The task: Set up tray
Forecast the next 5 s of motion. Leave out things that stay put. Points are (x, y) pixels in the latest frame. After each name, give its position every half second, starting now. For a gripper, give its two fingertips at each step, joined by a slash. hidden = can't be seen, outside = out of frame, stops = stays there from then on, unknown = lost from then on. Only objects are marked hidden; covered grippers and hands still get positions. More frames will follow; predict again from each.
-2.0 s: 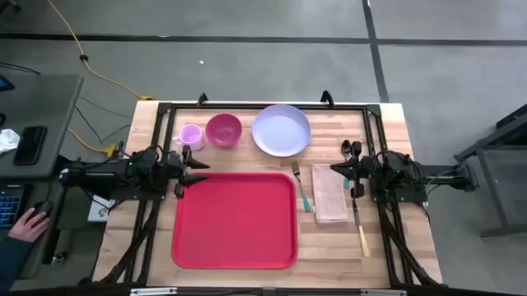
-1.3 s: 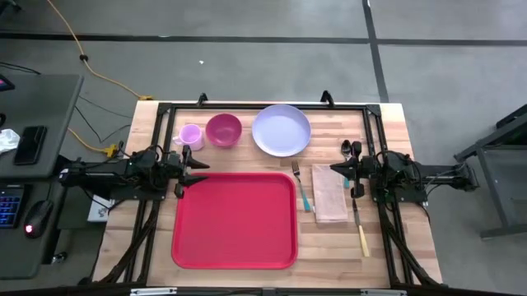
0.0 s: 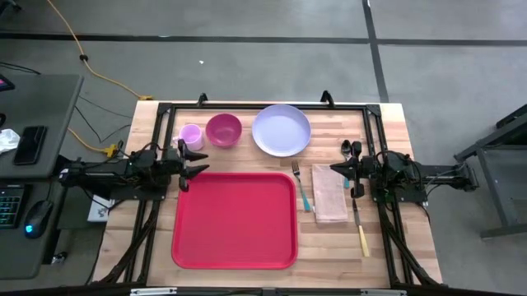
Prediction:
robot's left gripper: (208, 157)/(209, 167) (203, 147)/(202, 155) (198, 145)/(198, 153) (202, 130)/(206, 138) (193, 111)/(201, 121) (187, 125)/(195, 134) (187, 126)/(196, 132) (186, 120)/(195, 127) (187, 137)/(195, 143) (190, 136)/(198, 142) (192, 133)/(199, 140)
robot's right gripper: (330, 168)/(330, 168) (331, 166)/(331, 166) (333, 160)/(333, 160) (334, 152)/(334, 152) stops

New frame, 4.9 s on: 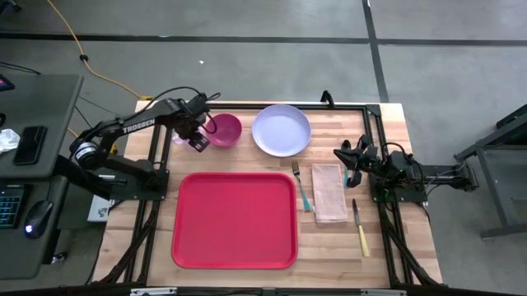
light purple mug: (190, 136) (190, 136) (190, 136) (190, 136) (190, 136) (190, 136) (189, 139) (186, 136) (180, 127) (178, 123) (181, 126)
robot's left gripper: (190, 135)/(197, 142) (194, 138)/(201, 144) (194, 140)/(201, 146) (194, 140)/(200, 146) (194, 140)/(200, 146) (194, 142)/(199, 146) (196, 144)/(197, 145) (195, 138)/(196, 138) (188, 131)/(189, 131) (188, 125)/(188, 125) (191, 129)/(192, 129)

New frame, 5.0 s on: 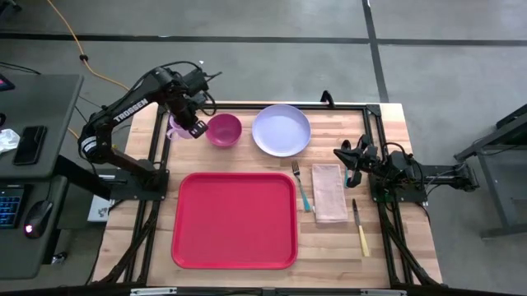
light purple mug: (181, 126) (186, 141) (191, 156) (192, 168) (191, 179) (191, 186) stops
robot's left gripper: (191, 129)/(192, 129) (199, 145)/(200, 145) (202, 163)/(202, 163) (202, 184)/(202, 184) (197, 193)/(197, 193) (199, 191)/(199, 192) (200, 193)/(200, 194) stops

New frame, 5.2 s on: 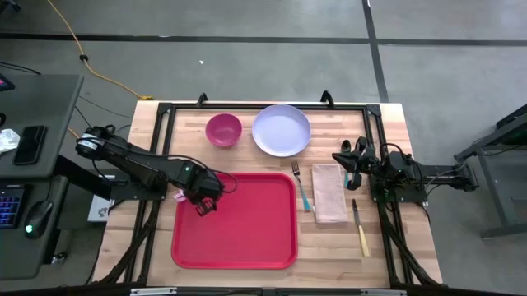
robot's left gripper: (197, 195)/(198, 197) (196, 195)/(197, 197) (194, 194)/(196, 197) (194, 194)/(196, 197) (194, 194)/(196, 197) (195, 193)/(196, 196) (194, 193)/(196, 196) (195, 190)/(197, 193) (209, 174)/(210, 177) (212, 170)/(214, 173) (220, 165)/(221, 168)

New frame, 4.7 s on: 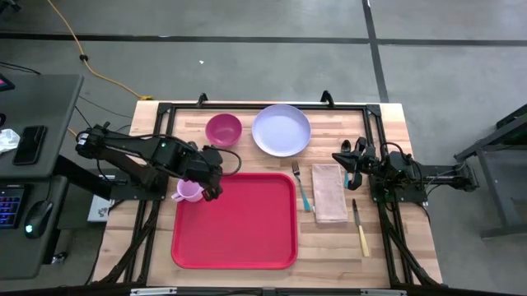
robot's left gripper: (213, 170)/(214, 173) (222, 153)/(224, 156) (214, 127)/(217, 128) (205, 113)/(208, 114) (206, 115)/(208, 116) (205, 114)/(207, 115) (202, 113)/(211, 117) (197, 121)/(209, 126) (202, 122)/(213, 125) (204, 120)/(215, 122) (215, 120)/(226, 122)

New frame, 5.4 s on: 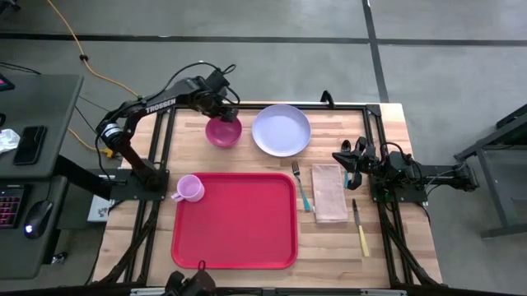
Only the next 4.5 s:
robot's left gripper: (219, 115)/(229, 119) (230, 121)/(239, 125) (244, 126)/(254, 131) (250, 130)/(259, 136) (234, 117)/(244, 122) (227, 111)/(238, 113) (216, 107)/(227, 108) (210, 103)/(221, 103) (201, 101)/(212, 101) (201, 100)/(211, 101)
robot's right gripper: (332, 156)/(332, 156) (332, 155)/(332, 155) (332, 155)/(332, 155) (332, 155)/(332, 155) (334, 151)/(334, 151) (342, 138)/(342, 138) (343, 130)/(343, 130) (332, 114)/(332, 114) (315, 107)/(316, 106) (303, 111)/(308, 108)

